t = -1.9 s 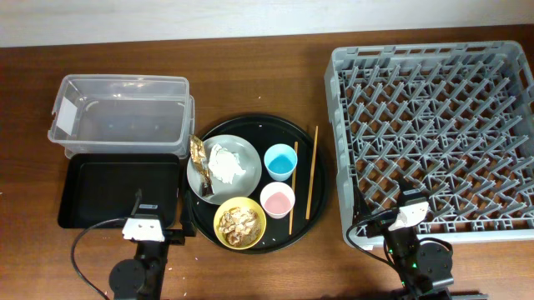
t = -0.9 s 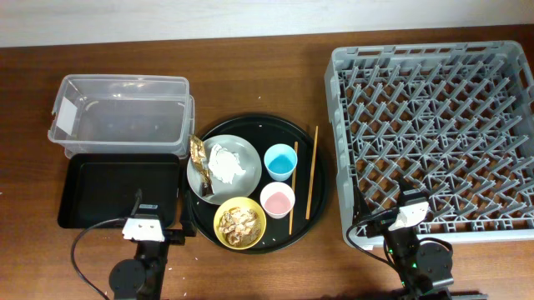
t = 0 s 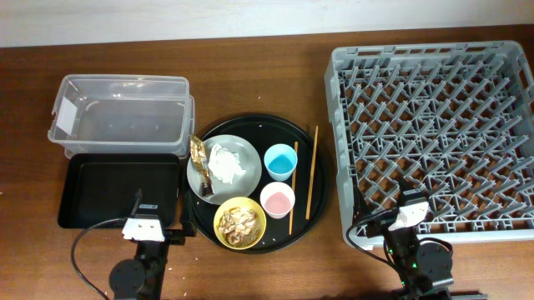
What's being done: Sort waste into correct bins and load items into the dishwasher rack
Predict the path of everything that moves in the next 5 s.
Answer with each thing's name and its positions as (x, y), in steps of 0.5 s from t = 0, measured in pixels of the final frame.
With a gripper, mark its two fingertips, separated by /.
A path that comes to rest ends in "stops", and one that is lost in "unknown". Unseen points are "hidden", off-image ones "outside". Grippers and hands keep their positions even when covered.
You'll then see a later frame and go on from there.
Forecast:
pink cup: (277, 200) (277, 200) (277, 200) (276, 193) (273, 177) (270, 160) (296, 159) (366, 182) (375, 183) (370, 179) (370, 178)
blue cup: (280, 162) (280, 162) (280, 162) (280, 162) (280, 162) (280, 162) (280, 162) (280, 162) (279, 161) (277, 161) (277, 145)
robot's left gripper: (141, 191)/(186, 192) (141, 191)/(186, 192) (155, 187)/(199, 195) (146, 169)/(192, 170) (261, 194)/(280, 201) (264, 159)/(264, 159) (266, 146)/(266, 146) (219, 152)/(252, 155) (225, 140)/(261, 150) (269, 159)/(271, 160) (271, 125)/(271, 125)
robot's right gripper: (356, 186)/(397, 177) (356, 186)/(397, 177) (351, 186)/(392, 173) (353, 171)/(395, 160) (349, 160)/(390, 163) (334, 165)/(367, 154) (276, 170)/(278, 148) (373, 184)/(397, 189) (359, 178)/(396, 187) (372, 171)/(412, 177) (307, 159)/(323, 136)

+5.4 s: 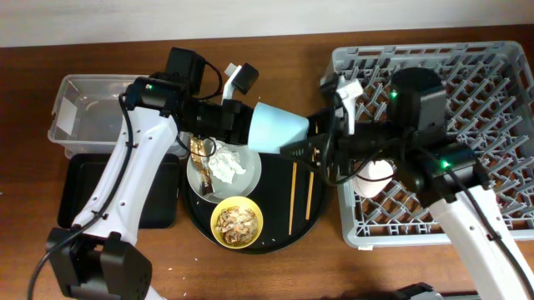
blue cup: (277, 130) (323, 151) (370, 173) (416, 194) stops
yellow bowl: (236, 223) (236, 223) (236, 223) (236, 223) (206, 208) (175, 193) (144, 178) (146, 157) (170, 142) (245, 203) (260, 216)
food scraps: (236, 225) (236, 225) (236, 225) (236, 225) (201, 217) (165, 209) (129, 201) (135, 199) stops
robot's left gripper: (284, 132)/(284, 132) (266, 142)/(282, 142) (260, 145)/(279, 146) (247, 156)/(271, 158) (257, 224)/(267, 225) (249, 197)/(249, 197) (148, 169)/(148, 169) (137, 157)/(137, 157) (172, 141)/(172, 141) (278, 218)/(278, 218) (220, 154)/(250, 157)
robot's right gripper: (283, 151)/(289, 131) (393, 173)/(413, 180) (415, 181)/(445, 197) (397, 164)/(432, 176) (392, 168)/(425, 178) (392, 169)/(425, 179) stops

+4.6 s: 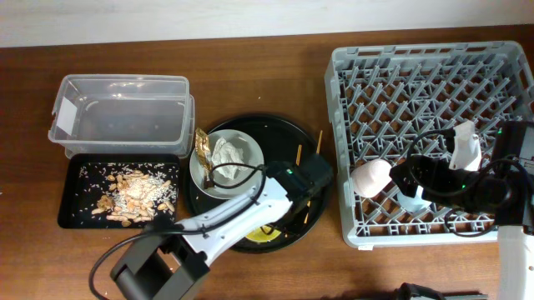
crumpled white napkin: (229, 158) (229, 158) (191, 113) (168, 115) (155, 117) stops
gold and brown wrapper: (204, 158) (204, 158) (204, 158) (204, 158) (189, 153) (127, 130) (120, 132) stops
robot's left gripper: (274, 221)/(281, 224) (214, 157)/(243, 159) (192, 110)/(192, 110) (196, 140)/(225, 139) (211, 155)/(211, 155) (133, 130)/(176, 121) (79, 186)/(146, 177) (112, 170)/(168, 175) (141, 191)/(187, 193) stops
robot's right gripper: (391, 172)/(425, 183) (391, 172)/(425, 183) (391, 172)/(425, 183) (390, 173)/(425, 184) (390, 174)/(425, 184) (389, 173)/(426, 185) (389, 173)/(426, 184) (389, 173)/(426, 184) (389, 172)/(426, 184) (389, 172)/(426, 184) (350, 177)/(377, 175)

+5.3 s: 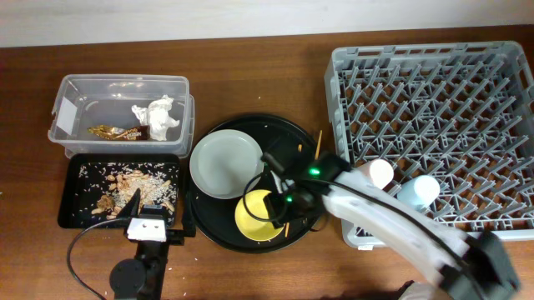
yellow bowl: (260, 216) (369, 155) (459, 104) (430, 124) (403, 136) (403, 136) (403, 136) hidden (403, 136) stops
grey plate: (227, 164) (226, 166) (224, 167) (224, 167) (228, 172) (259, 169) (450, 105) (462, 112) (454, 116) stops
wooden chopstick: (293, 191) (293, 189) (294, 187) (294, 187) (294, 187) (295, 183) (295, 183) (295, 183) (292, 184) (318, 156) (362, 108)
wooden chopstick: (313, 177) (312, 174) (311, 172) (311, 172) (311, 170) (309, 164) (309, 164) (309, 164) (309, 164) (290, 166) (259, 170)
robot's right gripper: (271, 218)/(293, 211) (308, 201)/(308, 200) (484, 124)/(484, 124) (407, 136)/(428, 134) (244, 194)/(267, 190) (293, 174)/(293, 174) (502, 110)/(502, 110) (422, 111)/(450, 109) (282, 193)/(302, 189) (300, 177)/(300, 176) (359, 127)/(366, 126)

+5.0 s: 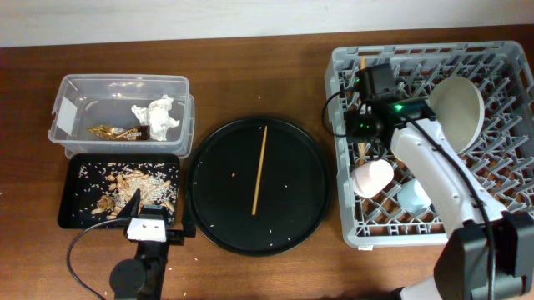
wooden chopstick: (362, 108) hidden (351, 127) stops
wooden chopstick: (259, 170) (241, 167) (223, 164) (229, 167) (240, 171) (257, 188) (280, 216) (287, 216) (320, 172) (350, 130) (350, 130)
robot's right gripper: (359, 127)/(366, 126) (249, 193)/(271, 188) (237, 183)/(254, 180) (204, 147)/(229, 145) (229, 164)/(256, 161) (216, 189)/(244, 181) (253, 201)/(293, 209) (286, 213)/(287, 213) (356, 107)/(357, 107) (329, 127)/(369, 111) (389, 159)/(450, 135)

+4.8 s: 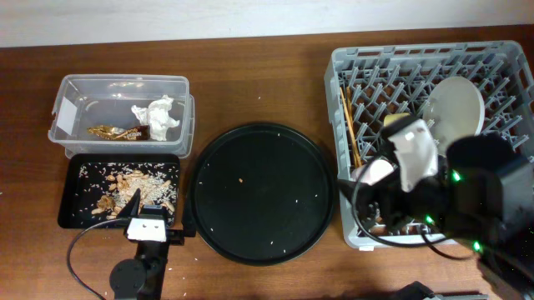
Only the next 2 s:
robot's right gripper: (339, 184)/(384, 155) (375, 189)/(423, 178) (356, 187)/(399, 176) stops

